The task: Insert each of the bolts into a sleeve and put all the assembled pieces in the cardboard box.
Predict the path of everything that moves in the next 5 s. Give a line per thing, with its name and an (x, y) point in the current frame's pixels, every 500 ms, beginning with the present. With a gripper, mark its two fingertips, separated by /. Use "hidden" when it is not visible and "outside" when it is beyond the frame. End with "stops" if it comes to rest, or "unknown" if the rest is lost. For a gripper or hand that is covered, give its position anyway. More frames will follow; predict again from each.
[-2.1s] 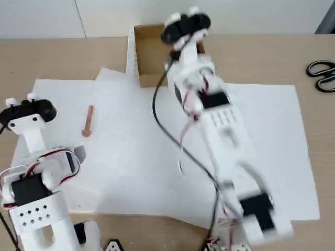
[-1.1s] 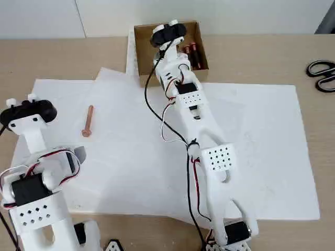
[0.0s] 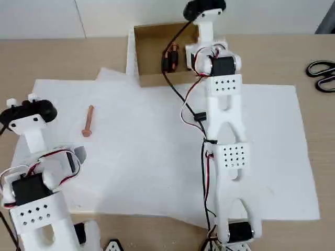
black sleeve: (202, 116) (202, 116) (202, 116) (202, 116) (202, 116) (203, 116) (204, 117) (212, 113) (213, 114) (208, 122) (204, 130)
right gripper: (191, 53)/(214, 51) (205, 54)/(231, 55) (212, 59)/(238, 63) (203, 83)/(225, 91) (197, 100)/(216, 110) (197, 105)/(214, 115) (198, 111)/(211, 119) (205, 109)/(218, 116) (206, 111)/(220, 116) (201, 121)/(216, 122) (195, 131)/(212, 128)

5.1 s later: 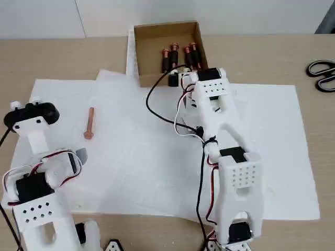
copper bolt: (90, 123) (90, 123) (90, 123) (89, 122) (89, 122) (89, 122) (89, 122) (88, 122) (94, 111) (114, 141) (123, 144)
black sleeve: (203, 131) (203, 131) (204, 132) (207, 130) (214, 128) (214, 128) (214, 130) stops
left gripper: (84, 151)/(69, 154) (84, 151)/(69, 154) (84, 151)/(69, 154) (88, 147)/(71, 148) (96, 141)/(73, 138) (93, 127)/(78, 125) (94, 125)/(81, 124) (92, 124)/(84, 123) (97, 116)/(90, 114) (110, 147)/(107, 139) (116, 147)/(116, 140)
right gripper: (194, 133)/(211, 129) (195, 133)/(211, 129) (195, 133)/(212, 129) (199, 132)/(215, 128) (207, 129)/(220, 125) (207, 129)/(220, 125) (207, 131)/(220, 127) stops

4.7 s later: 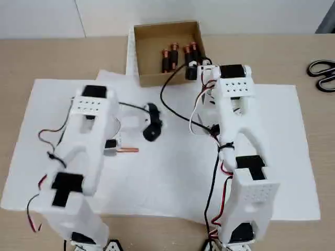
copper bolt: (120, 150) (125, 140) (126, 132) (126, 136) (126, 139) stops
black sleeve: (214, 130) (215, 132) (215, 132) (215, 132) (215, 132) (219, 129) (225, 125) (227, 129) (226, 133) stops
left gripper: (113, 154)/(113, 146) (118, 143)/(118, 136) (119, 136)/(120, 128) (117, 129)/(117, 119) (114, 122)/(115, 109) (102, 100)/(92, 94) (88, 75)/(64, 77) (115, 126)/(104, 118) (118, 142)/(108, 131) (119, 145)/(110, 134) (120, 147)/(112, 136)
right gripper: (207, 131)/(220, 127) (207, 134)/(221, 130) (207, 134)/(221, 130) (207, 134)/(221, 130) (207, 134)/(221, 130) (212, 130)/(225, 126) (218, 124)/(231, 122) (220, 129)/(233, 126) (220, 132)/(232, 130) stops

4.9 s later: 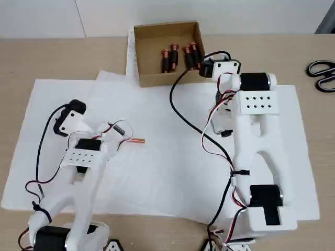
copper bolt: (126, 140) (126, 140) (127, 140) (127, 141) (126, 142) (126, 144) (122, 146) (113, 135) (110, 140) (108, 145) (100, 142)
left gripper: (120, 147)/(111, 135) (120, 146)/(113, 136) (119, 144)/(114, 136) (119, 144)/(114, 137) (118, 145)/(114, 138) (118, 146)/(116, 139) (115, 144)/(120, 139) (108, 131)/(116, 129) (107, 135)/(115, 134) (105, 139)/(113, 140) (98, 133)/(106, 134)

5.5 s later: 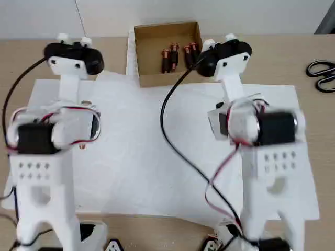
copper bolt: (84, 124) (78, 111) (86, 99) (110, 105) (135, 111) (149, 114) (154, 116) (154, 120) (156, 126) (157, 132) (159, 137)
left gripper: (81, 112)/(90, 112) (70, 101)/(81, 99) (73, 93)/(83, 86) (99, 97)/(109, 92) (125, 101)/(136, 97) (139, 104)/(150, 101) (144, 106)/(155, 104) (144, 110)/(155, 108) (146, 117)/(157, 114) (148, 123)/(159, 121) (150, 129)/(161, 127)
right gripper: (216, 112)/(229, 108) (207, 127)/(221, 121) (184, 140)/(195, 133) (175, 145)/(185, 137) (165, 149)/(176, 142) (161, 152)/(171, 144) stops

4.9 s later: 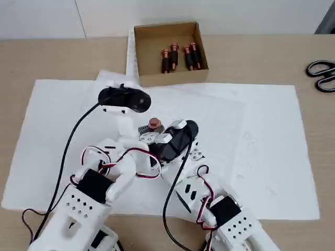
copper bolt: (159, 136) (160, 140) (162, 144) (163, 145) hidden hidden hidden hidden hidden hidden (158, 58)
left gripper: (150, 128)/(161, 127) (151, 132)/(162, 130) (154, 137)/(165, 135) (151, 134)/(171, 132) (140, 123)/(168, 124) (107, 133)/(130, 129) (106, 136)/(129, 133) (106, 141)/(129, 139) (106, 141)/(129, 139) (100, 132)/(126, 129) (92, 119)/(122, 115)
right gripper: (161, 153)/(171, 145) (161, 153)/(171, 145) (161, 152)/(172, 144) (162, 153)/(173, 145) (160, 153)/(170, 145) (177, 142)/(188, 135) (171, 68)/(181, 63) (154, 58)/(163, 54) (152, 58)/(168, 51) (158, 38)/(186, 27) (169, 16)/(202, 6)

